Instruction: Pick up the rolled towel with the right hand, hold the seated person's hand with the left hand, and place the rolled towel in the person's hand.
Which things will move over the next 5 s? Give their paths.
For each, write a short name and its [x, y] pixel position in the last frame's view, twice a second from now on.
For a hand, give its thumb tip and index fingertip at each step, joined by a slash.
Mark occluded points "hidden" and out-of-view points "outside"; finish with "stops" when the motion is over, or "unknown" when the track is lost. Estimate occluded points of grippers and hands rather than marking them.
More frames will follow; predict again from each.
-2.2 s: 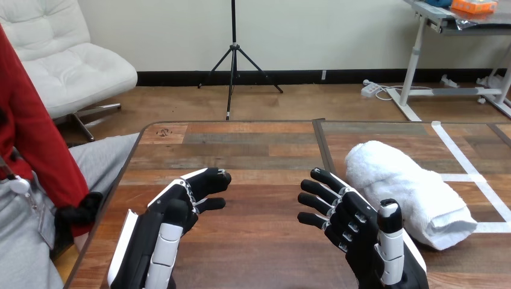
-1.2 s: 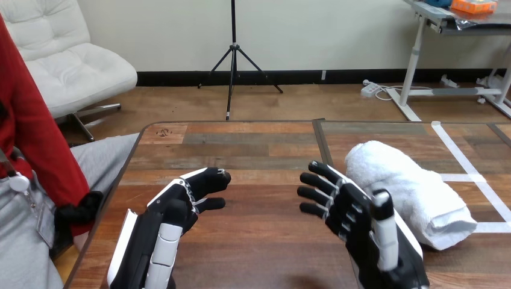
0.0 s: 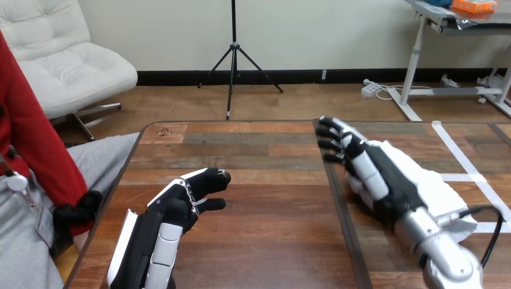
left robot hand: [177, 204]/[228, 176] [177, 203]/[228, 176] [177, 203]/[228, 176] [178, 201]/[229, 173] [182, 193]/[232, 164] [181, 191]/[232, 163] [181, 191]/[232, 163] [180, 192]/[231, 164] stops
right robot hand: [348, 139]/[322, 120] [360, 120]/[347, 100] [372, 104]/[377, 82] [383, 90]/[406, 65] [393, 84]/[431, 51] [387, 113]/[432, 72] [383, 132]/[430, 91] [380, 147]/[425, 105] [379, 166]/[421, 119] [377, 187]/[417, 141] [375, 207]/[413, 160]
person's hand: outside outside outside [166, 199]/[171, 213] [176, 214]/[174, 229] [180, 214]/[175, 230] stops

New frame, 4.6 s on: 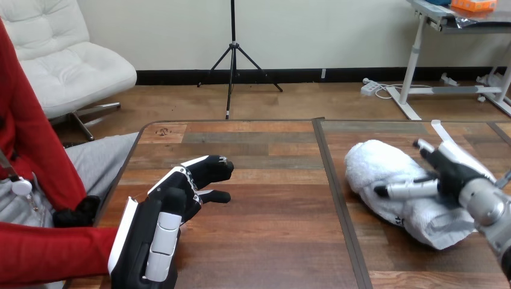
rolled white towel: [408, 194] [404, 196] [403, 198] [399, 198] [395, 198] [394, 197] [394, 196] [394, 194] [385, 190] [379, 174] [374, 155]
left robot hand: [177, 192]/[230, 164] [176, 192]/[230, 164] [174, 191]/[228, 165] [168, 190]/[221, 164] [162, 189]/[214, 162] [161, 189]/[213, 161] [161, 189]/[213, 161] [161, 190]/[213, 162] [165, 191]/[207, 163] [166, 196]/[185, 161] [166, 200]/[161, 158]
right robot hand: [377, 190]/[417, 144] [375, 209]/[412, 162] [377, 215]/[410, 169] [379, 220]/[406, 169] [382, 221]/[400, 167] [381, 219]/[400, 166] [380, 217]/[403, 165] [378, 213]/[405, 165] [366, 210]/[396, 163] [358, 196]/[393, 149] [352, 180]/[391, 132]

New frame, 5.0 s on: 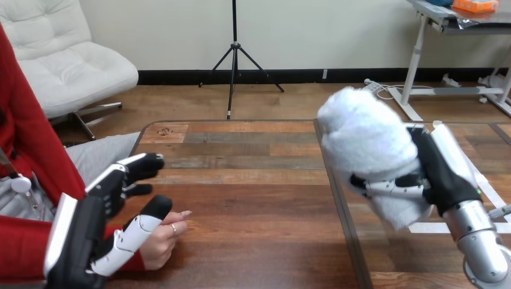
left robot hand: [166, 200]/[161, 158] [167, 190]/[151, 140] [173, 179]/[147, 115] [186, 179]/[156, 102] [181, 194]/[156, 116] [173, 210]/[154, 135] [165, 227]/[152, 155] [156, 242]/[148, 168] [151, 260]/[145, 186] [146, 265]/[147, 192] [137, 269]/[145, 197]
person's hand: [191, 212]/[184, 228] [191, 212]/[185, 228] [196, 218]/[188, 233] [205, 227]/[194, 239] [209, 230]/[197, 241] [211, 230]/[198, 241] [212, 230]/[199, 241] [211, 230]/[199, 241] [212, 230]/[199, 241] [213, 231]/[200, 241] [217, 230]/[204, 241]

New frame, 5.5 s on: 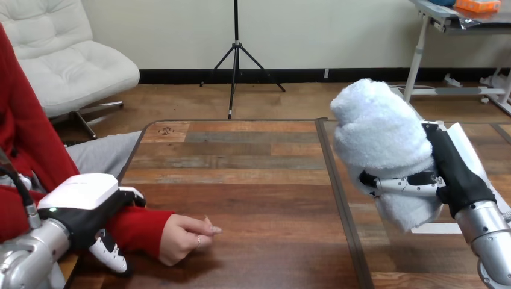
left robot hand: [128, 272]/[144, 203] [128, 274]/[143, 204] [129, 273]/[144, 204] [129, 271]/[144, 204] [131, 268]/[142, 202] [135, 265]/[142, 203] [142, 260]/[145, 204] [150, 255]/[148, 205] [151, 255]/[148, 206] stops
person's hand: [221, 230]/[208, 241] [223, 229]/[211, 240] [224, 229]/[212, 239] [225, 227]/[213, 237] [224, 223]/[214, 234] [225, 224]/[215, 234] [227, 226]/[216, 236] [229, 228]/[218, 238] [229, 225]/[219, 235] [230, 224]/[221, 235] [232, 220]/[231, 241]

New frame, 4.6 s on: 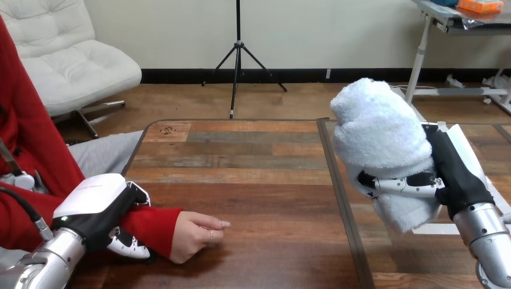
rolled white towel: [384, 152] [383, 153] [382, 154] [377, 153] [369, 153] [359, 158] [350, 164] [342, 175] [330, 191] [318, 197] [307, 189]
left robot hand: [152, 255]/[149, 206] [155, 256]/[152, 205] [158, 257]/[154, 204] [160, 247]/[155, 193] [161, 231]/[154, 177] [161, 222]/[153, 168] [161, 216]/[153, 162] [162, 212]/[154, 158] [164, 208]/[155, 152] [166, 204]/[157, 150] [168, 201]/[159, 147]
right robot hand: [360, 177]/[403, 129] [359, 177]/[402, 130] [357, 177]/[401, 130] [352, 176]/[396, 130] [343, 176]/[388, 131] [333, 181]/[377, 136] [325, 186]/[368, 141] [317, 195]/[358, 151] [306, 209]/[346, 168] [295, 215]/[333, 176] [283, 206]/[320, 167]
person's hand: [230, 224]/[221, 236] [233, 219]/[233, 242] [235, 214]/[246, 249] [236, 196]/[254, 235] [235, 173]/[259, 209] [235, 161]/[261, 196] [236, 153]/[264, 187] [237, 149]/[267, 183] [240, 144]/[272, 177] [241, 143]/[275, 174] [241, 142]/[277, 170]

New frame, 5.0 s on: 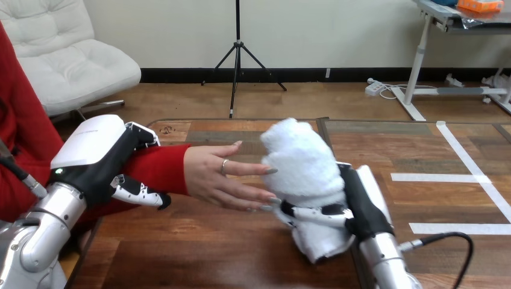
rolled white towel: [307, 189] [291, 187] [279, 185] [275, 178] [270, 165] [261, 153] [257, 150] [257, 153] [256, 151] [257, 155] [258, 159]
left robot hand: [168, 201]/[159, 147] [172, 196]/[161, 142] [177, 189]/[165, 135] [181, 182]/[168, 128] [184, 175]/[169, 121] [186, 171]/[170, 116] [188, 170]/[171, 114] [190, 170]/[174, 114] [191, 169]/[176, 112] [198, 170]/[183, 113] [206, 173]/[191, 115]
right robot hand: [283, 206]/[320, 167] [267, 207]/[304, 165] [256, 206]/[293, 163] [252, 200]/[289, 156] [246, 189]/[285, 144] [238, 179]/[278, 132] [235, 177]/[275, 128] [235, 180]/[275, 131] [235, 178]/[275, 129] [235, 179]/[276, 133] [236, 182]/[277, 138]
person's hand: [241, 142]/[277, 170] [243, 139]/[280, 161] [243, 132]/[282, 148] [240, 121]/[282, 130] [233, 111]/[275, 110] [223, 104]/[262, 95] [219, 104]/[255, 92] [219, 106]/[255, 95] [218, 104]/[254, 92] [220, 105]/[256, 92] [222, 107]/[260, 94]

